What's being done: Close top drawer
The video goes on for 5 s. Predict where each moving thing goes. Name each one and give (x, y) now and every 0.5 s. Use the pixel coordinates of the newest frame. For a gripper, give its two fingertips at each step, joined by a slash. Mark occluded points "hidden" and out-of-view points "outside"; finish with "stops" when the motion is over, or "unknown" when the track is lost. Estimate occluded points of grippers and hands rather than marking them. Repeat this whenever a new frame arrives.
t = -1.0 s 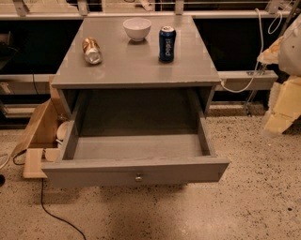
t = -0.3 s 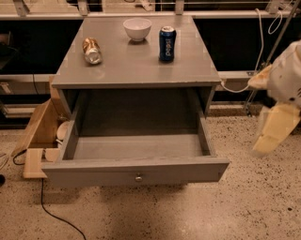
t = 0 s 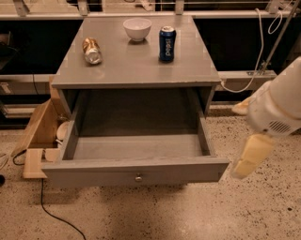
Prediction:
gray top drawer: (137, 139) (137, 139) (137, 139) (137, 139) (137, 139) (137, 139) (137, 137) (137, 135) (137, 135) (137, 132) (137, 129)
gripper with yellow fingers: (233, 109)/(237, 176) (223, 129)/(222, 193) (217, 146)/(214, 202) (211, 167)/(209, 204) (200, 178)/(198, 194) (191, 177)/(188, 183) (188, 172)/(186, 178) (186, 169)/(184, 174) (183, 165)/(182, 171) (179, 161)/(177, 167) (175, 157)/(173, 163)

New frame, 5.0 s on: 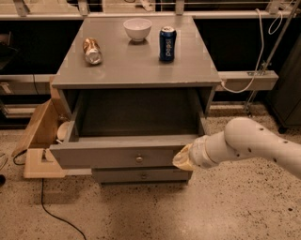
gray top drawer: (137, 129) (137, 128) (137, 126) (137, 124) (137, 121) (137, 119) (137, 117) (137, 116) (137, 115) stops
gripper with yellow fingers: (175, 157)/(173, 163) (173, 154)/(171, 159) (174, 150)/(172, 156) (176, 146)/(174, 152) (177, 140)/(176, 146) (179, 135)/(177, 141) (179, 130)/(177, 136) (179, 126)/(178, 132) (179, 123)/(177, 129) (178, 122)/(176, 127) (179, 120)/(177, 126)

